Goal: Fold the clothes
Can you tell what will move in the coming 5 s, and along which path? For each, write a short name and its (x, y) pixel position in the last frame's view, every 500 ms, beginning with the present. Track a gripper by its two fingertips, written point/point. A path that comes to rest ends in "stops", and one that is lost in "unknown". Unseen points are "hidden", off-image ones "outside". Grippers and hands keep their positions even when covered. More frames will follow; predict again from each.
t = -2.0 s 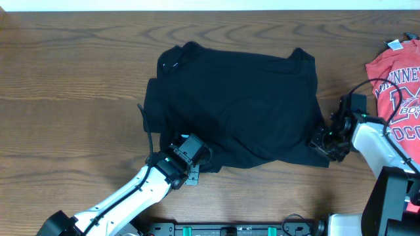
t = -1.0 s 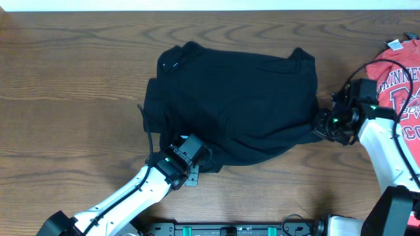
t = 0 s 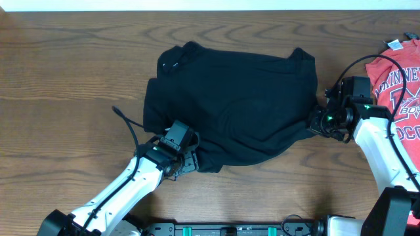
black t-shirt: (231, 106) (231, 106) (231, 106) (229, 107) (220, 103) (215, 102) (214, 108) (215, 115) stops
robot's left gripper: (173, 167)/(194, 161) (165, 168)/(182, 158) (179, 155)/(181, 154) (170, 159)/(170, 159) (142, 137)/(143, 136) (136, 120)/(137, 120) (139, 134)/(139, 134) (141, 153)/(142, 153) (143, 156)/(144, 156) stops
robot's right gripper: (309, 124)/(309, 124) (308, 124)/(308, 124) (308, 125)/(308, 125) (307, 123)/(307, 123) (307, 120)/(307, 120) (306, 126)/(306, 126) (304, 133)/(304, 133) (305, 152)/(305, 152) (303, 161)/(303, 161) (298, 133)/(309, 139) (291, 128)/(302, 133)

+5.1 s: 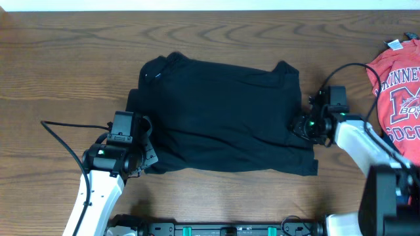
black t-shirt: (215, 118) (215, 117) (215, 116) (215, 112) stops
robot's left gripper: (144, 156)/(144, 156) (143, 159)/(144, 159) (143, 160)/(144, 159) (143, 160)/(144, 159) (144, 166)/(145, 166) stops
robot's right gripper: (289, 126)/(299, 131) (284, 113)/(284, 113) (293, 87)/(293, 87) (307, 72)/(307, 72) (311, 52)/(311, 52) (287, 81)/(304, 87) (297, 101)/(319, 106) (289, 127)/(305, 133) (290, 134)/(302, 140) (297, 135)/(300, 136) (300, 134)/(300, 134)

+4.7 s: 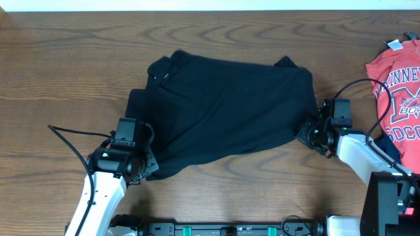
black t-shirt: (216, 109) (216, 109) (216, 106) (215, 108) (220, 99) (228, 79) (233, 57) (239, 34) (219, 18) (222, 58) (225, 86)
robot's left gripper: (144, 166)/(145, 166) (144, 166)/(145, 165) (141, 146)/(142, 146) (133, 128)/(133, 128) (133, 111)/(133, 111) (116, 63)/(117, 62) (102, 12)/(103, 11) outside outside (133, 39)/(134, 38) (143, 97)/(144, 97)
robot's right gripper: (300, 134)/(300, 134) (300, 134)/(300, 134) (313, 115)/(313, 115) (316, 117)/(316, 117) (327, 83)/(327, 83) (360, 41)/(360, 41) (400, 10)/(400, 10) outside outside (343, 46)/(343, 46) (316, 85)/(316, 85)

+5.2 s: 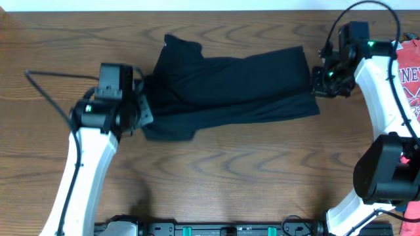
black t-shirt: (224, 90) (222, 100) (221, 106) (219, 103) (218, 97) stops
robot's left gripper: (138, 115)/(139, 114) (133, 137)/(134, 136) (144, 128)/(144, 128) (145, 113)/(145, 113) (134, 99)/(134, 98) (140, 92)/(140, 91) (133, 76)/(142, 71) (148, 69)/(158, 65) (156, 71)/(166, 68) stops
robot's right gripper: (311, 94)/(311, 94) (313, 103)/(313, 103) (306, 127)/(306, 127) (314, 113)/(314, 113) (315, 110)/(315, 110) (306, 96)/(309, 98) (292, 75)/(316, 82) (288, 81)/(315, 84) (288, 81)/(315, 78) (277, 73)/(302, 66) (276, 59)/(299, 55)

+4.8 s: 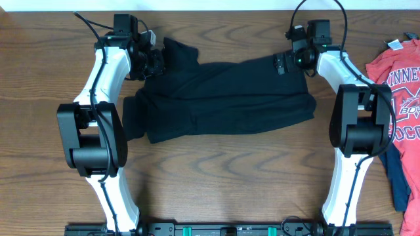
robot's left gripper: (156, 72)/(166, 69) (155, 70)/(165, 68) (153, 64)/(166, 60) (159, 57)/(172, 50) (156, 46)/(168, 38) (164, 50)/(176, 41) (173, 47)/(174, 47) (175, 47)/(176, 47) (172, 42)/(172, 42) (169, 44)/(169, 43) (160, 26)/(160, 26)
robot's right gripper: (275, 63)/(300, 57) (277, 58)/(292, 56) (277, 62)/(278, 62) (276, 67)/(276, 67) (275, 68)/(276, 68) (275, 69)/(276, 69) (275, 71)/(275, 71) (275, 70)/(275, 70) (279, 68)/(279, 68) (281, 62)/(281, 62) (286, 47)/(286, 47)

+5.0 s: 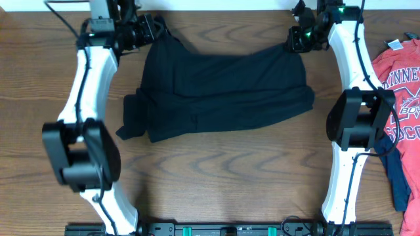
black t-shirt: (217, 92) (219, 94) (218, 100) (218, 106) (218, 108) (218, 107) (220, 106) (222, 106) (222, 106) (220, 106) (215, 106)
robot's left gripper: (160, 26)/(160, 26) (155, 52)/(156, 52) (153, 72)/(154, 72) (147, 87)/(147, 87) (152, 122)/(153, 122) (146, 123)/(156, 120) (149, 110)/(162, 106) (150, 110)/(163, 105) (150, 112)/(164, 107) (150, 115)/(164, 110) (150, 116)/(164, 110)
robot's right gripper: (286, 47)/(286, 47) (302, 60)/(302, 60) (302, 72)/(302, 72) (288, 86)/(288, 86) (287, 94)/(287, 94) (293, 99)/(293, 99) (287, 77)/(306, 83) (310, 70)/(339, 79) (304, 90)/(327, 98) (296, 89)/(315, 96) (286, 97)/(286, 97)

